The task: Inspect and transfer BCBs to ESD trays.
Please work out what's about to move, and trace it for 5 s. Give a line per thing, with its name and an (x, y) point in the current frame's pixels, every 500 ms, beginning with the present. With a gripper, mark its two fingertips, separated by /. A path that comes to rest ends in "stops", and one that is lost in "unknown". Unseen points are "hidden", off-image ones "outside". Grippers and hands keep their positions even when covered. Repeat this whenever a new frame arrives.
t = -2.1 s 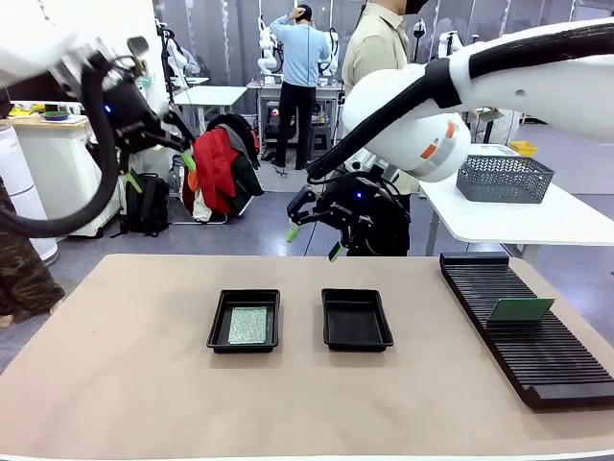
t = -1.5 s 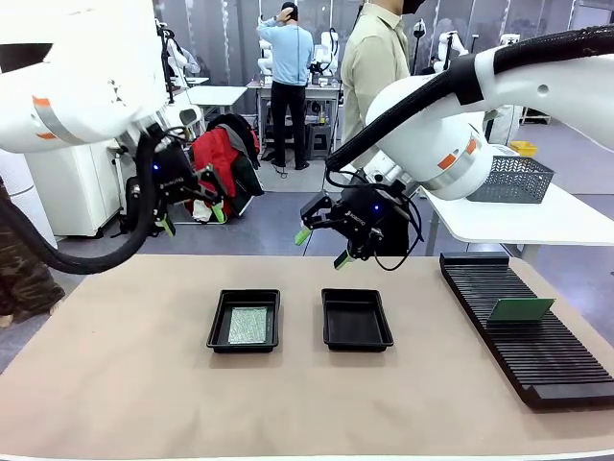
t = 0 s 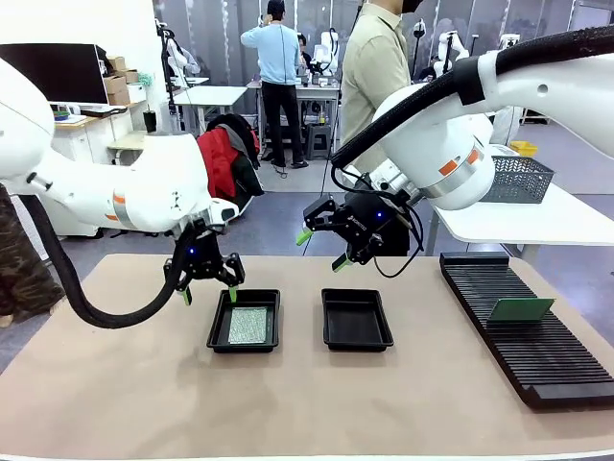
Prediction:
robot's left gripper: (232, 298)/(191, 301) (235, 313)/(195, 315) (232, 320)/(195, 321) (233, 321)/(203, 322) (231, 323)/(207, 325) (229, 319)/(211, 320) (223, 318)/(214, 318) (220, 321)/(218, 321) (218, 318)/(216, 318) stops

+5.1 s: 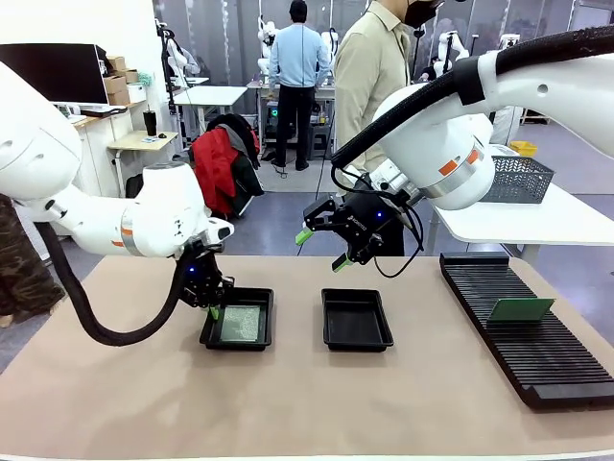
black plastic tray: (238, 318) (224, 307) (192, 310) (157, 316) (129, 322) (129, 327) stops
green circuit board: (241, 323) (226, 312) (196, 315) (161, 322) (133, 327) (133, 331) stops
robot's left gripper: (214, 317)/(213, 317) (202, 308)/(201, 308) (161, 298)/(160, 298) (119, 309)/(118, 309) (108, 322)/(106, 322) (108, 327)/(106, 328) (108, 327)/(106, 328) (114, 322)/(94, 326) (110, 302)/(71, 305) (96, 273)/(51, 272) (92, 256)/(44, 254)

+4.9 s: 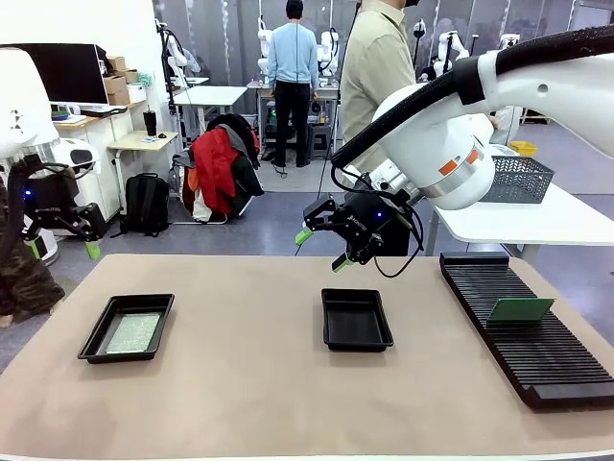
robot's right gripper: (332, 267)/(298, 242) (332, 267)/(298, 242) (332, 267)/(298, 242) (332, 267)/(298, 242) (332, 267)/(298, 242) (335, 265)/(301, 241) (415, 244)/(381, 234) (522, 219)/(510, 231) (577, 199)/(603, 226) (585, 193)/outside (585, 192)/outside

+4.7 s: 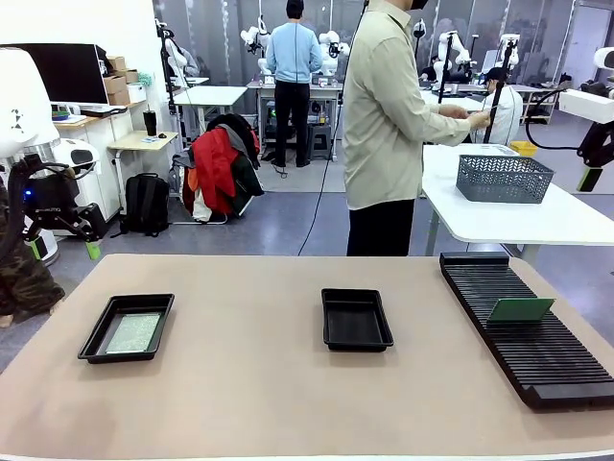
robot's right gripper: (585, 192)/outside (585, 192)/outside (570, 200)/(612, 230) (552, 229)/(584, 263) (542, 255)/(568, 290) (532, 270)/(555, 304) (522, 278)/(543, 311) (515, 286)/(533, 313) (519, 293)/(531, 311) (522, 301)/(527, 309) (524, 306)/(525, 307)

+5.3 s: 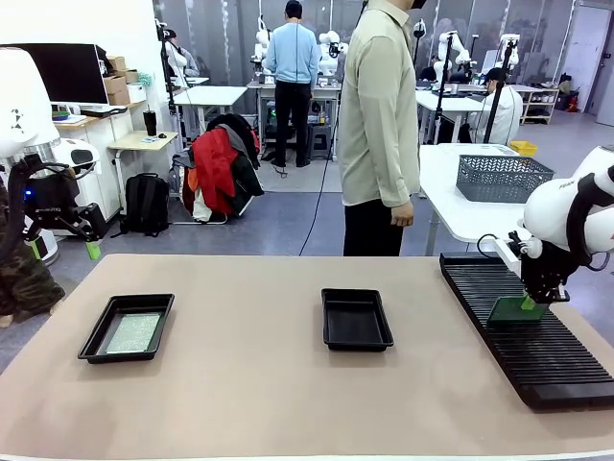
green circuit board: (520, 308) (543, 269) (566, 228) (585, 191) (590, 186) (589, 186) (571, 188) (515, 195) (447, 213) (396, 243) (364, 271)
robot's right gripper: (525, 305)/(526, 306) (538, 278)/(538, 279) (573, 225)/(573, 226) (593, 186)/(594, 187) (597, 183)/(598, 183) (597, 183)/(598, 184) (583, 187)/(583, 187) (515, 191)/(515, 191) (447, 213)/(446, 212) (397, 243)/(396, 242) (367, 269)/(366, 269)

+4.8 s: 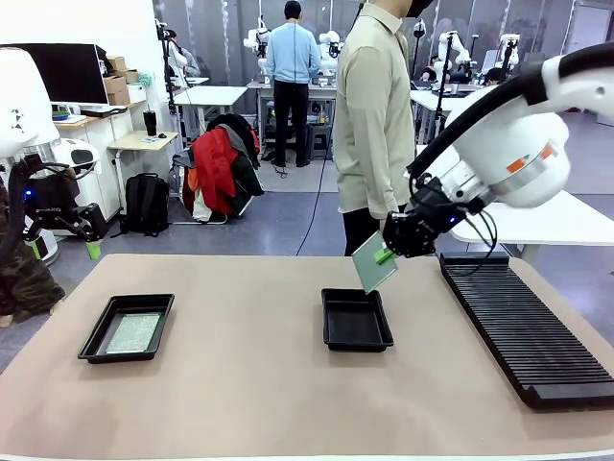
green circuit board: (374, 262) (356, 281) (348, 297) (345, 306) (345, 311) (345, 312) (348, 317) (351, 323) stops
robot's right gripper: (377, 261)/(376, 261) (357, 282)/(356, 282) (349, 297)/(349, 296) (348, 304)/(347, 304) (349, 309)/(348, 308) (349, 309)/(348, 309) (358, 316)/(345, 305) (380, 314)/(349, 297) (405, 306)/(366, 295) (415, 301)/(374, 292) (415, 301)/(374, 293)

